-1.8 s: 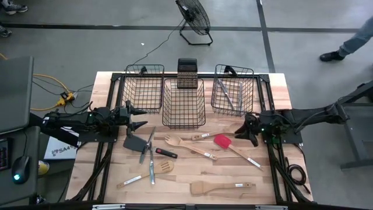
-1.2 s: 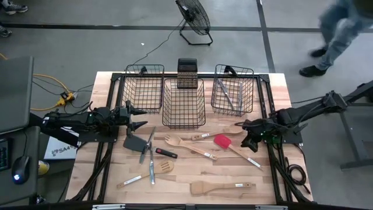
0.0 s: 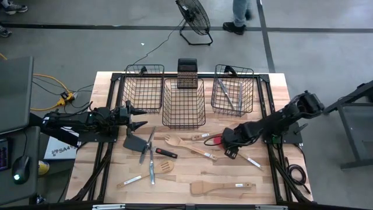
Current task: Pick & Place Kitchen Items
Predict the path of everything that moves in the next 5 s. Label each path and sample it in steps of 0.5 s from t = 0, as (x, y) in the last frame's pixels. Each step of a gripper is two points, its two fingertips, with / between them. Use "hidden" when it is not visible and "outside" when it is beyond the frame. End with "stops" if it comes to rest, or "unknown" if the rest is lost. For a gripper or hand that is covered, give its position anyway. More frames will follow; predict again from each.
red spatula with wooden handle: (236, 151) (236, 151) (236, 151) (236, 151) (236, 150) (238, 152) (229, 151) (217, 138) (205, 121) (191, 109) (186, 104)
robot's right gripper: (231, 147)/(234, 141) (230, 148)/(233, 142) (230, 148)/(233, 142) (229, 149)/(233, 143) (230, 148)/(232, 145) (233, 150)/(234, 149) (224, 150)/(225, 148) (214, 142)/(214, 140) (200, 120)/(201, 117) (186, 114)/(186, 112) (183, 108)/(182, 106)

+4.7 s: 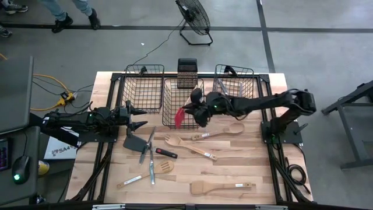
robot's right gripper: (184, 110)/(183, 109) (183, 106)/(182, 105) (183, 106)/(182, 103) (183, 106)/(182, 103) (183, 103)/(182, 100) (196, 123)/(195, 119) (214, 135)/(214, 131) (221, 136)/(220, 130) stops

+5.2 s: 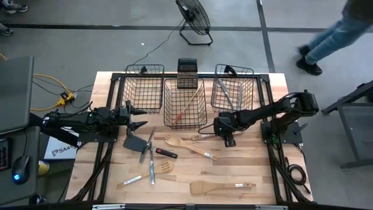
wooden spoon: (220, 132) (220, 136) (221, 138) (224, 141) (227, 142) (223, 138) (215, 134) (212, 132) (208, 128) (203, 122) (200, 120)
robot's left gripper: (147, 113)/(148, 122) (147, 113)/(148, 122) (147, 113)/(148, 122) (147, 113)/(148, 122) (147, 113)/(148, 122) (147, 113)/(148, 122) (146, 110)/(148, 119) (144, 106)/(146, 114) (149, 106)/(150, 115) (168, 102)/(170, 113) (188, 104)/(188, 116)
robot's right gripper: (222, 138)/(221, 132) (223, 142)/(222, 136) (224, 141)/(223, 137) (225, 142)/(225, 140) (230, 145)/(229, 143) (219, 140)/(219, 137) (207, 135)/(206, 133) (205, 133)/(205, 130) (203, 129)/(202, 126) (198, 122)/(198, 119) (195, 118)/(194, 115)

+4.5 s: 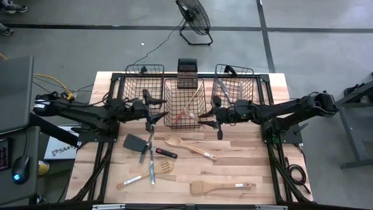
wooden spoon: (203, 122) (200, 120) (197, 118) (189, 113) (176, 106) (165, 98) (157, 88) (149, 78) (143, 80) (140, 83) (141, 86)
robot's left gripper: (168, 102)/(170, 113) (188, 104)/(188, 116) (196, 107)/(196, 118) (196, 111)/(196, 115) (193, 101)/(194, 106) (179, 84)/(182, 87) (163, 68)/(166, 70) (150, 66)/(154, 67) (144, 68)/(147, 69) (141, 70)/(144, 71) (143, 74)/(146, 75)
robot's right gripper: (198, 122)/(198, 119) (195, 118)/(194, 115) (194, 118)/(193, 116) (194, 119)/(193, 116) (198, 120)/(197, 113) (206, 117)/(206, 110) stops

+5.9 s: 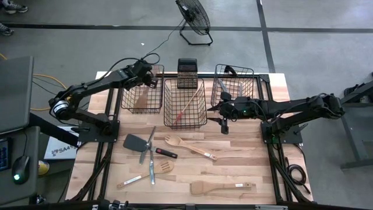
robot's left gripper: (142, 75)/(148, 77) (143, 75)/(148, 77) (144, 74)/(144, 74) (146, 74)/(146, 74) (145, 80)/(145, 80) (145, 91)/(145, 91) (145, 102)/(145, 102) (148, 111)/(148, 111) (151, 122)/(151, 122) (150, 127)/(153, 129) (148, 133)/(153, 135)

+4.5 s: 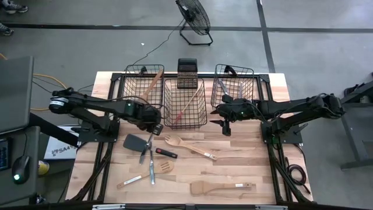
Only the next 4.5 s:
metal table knife: (147, 145) (147, 145) (147, 145) (147, 145) (147, 145) (147, 145) (147, 145) (147, 143) (150, 138) (151, 135)
robot's left gripper: (150, 127)/(153, 129) (148, 133)/(153, 135) (148, 136)/(153, 138) (147, 136)/(152, 138) (148, 137)/(153, 139) (150, 138)/(151, 138) (150, 138)/(151, 138) (151, 135)/(152, 136) (156, 131)/(157, 131) (154, 127)/(154, 127)

